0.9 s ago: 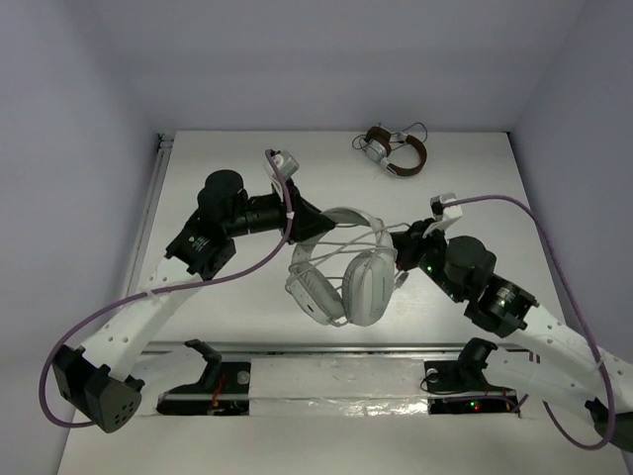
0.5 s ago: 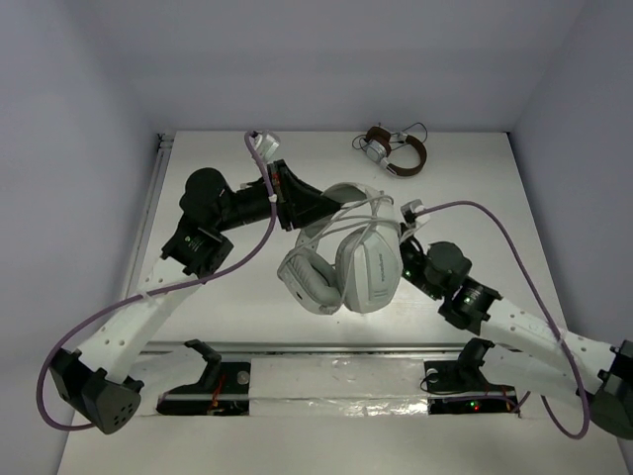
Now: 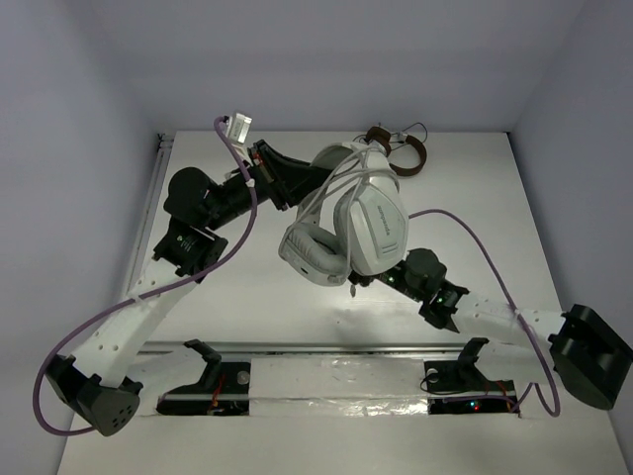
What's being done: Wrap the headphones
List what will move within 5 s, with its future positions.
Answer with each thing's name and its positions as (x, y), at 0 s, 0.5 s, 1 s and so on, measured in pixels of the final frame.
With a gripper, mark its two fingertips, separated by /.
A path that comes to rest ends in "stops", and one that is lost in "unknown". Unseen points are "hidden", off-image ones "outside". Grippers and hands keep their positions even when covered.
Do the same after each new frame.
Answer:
white headphones with cable: (346, 218) (351, 190) (346, 183) (341, 191) (350, 243) (357, 283) (362, 293) (363, 298) (359, 311) (349, 314) (346, 305)
robot's left gripper: (331, 170)/(331, 171) (323, 154)/(323, 154) (302, 165)/(304, 164) (287, 187)/(289, 187) (308, 233)/(310, 233) (317, 258)/(318, 258) (326, 268)/(328, 268) (323, 265)/(325, 266) (324, 276)/(326, 276) (312, 269)/(313, 269) (320, 271)/(321, 272)
robot's right gripper: (334, 259)/(338, 255) (330, 272)/(334, 270) (309, 307)/(309, 307) (280, 342)/(280, 342) (319, 301)/(319, 301) (354, 280)/(354, 280) (375, 263)/(376, 263) (384, 247)/(384, 247) (379, 251)/(388, 247) (379, 263)/(396, 255) (365, 288)/(379, 276)

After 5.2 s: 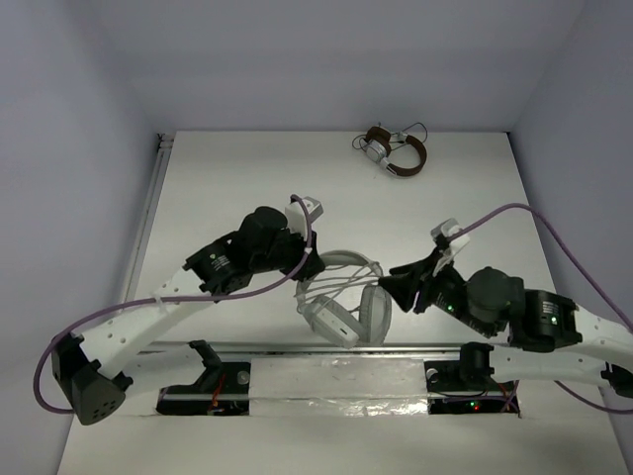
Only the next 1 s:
white headphones with cable: (345, 301) (352, 247) (342, 230)
robot's left gripper: (321, 264)/(322, 265) (317, 222)/(318, 222) (297, 218)/(306, 217)
robot's right gripper: (379, 275)/(390, 266) (392, 260)/(415, 252) (395, 263)/(420, 257)

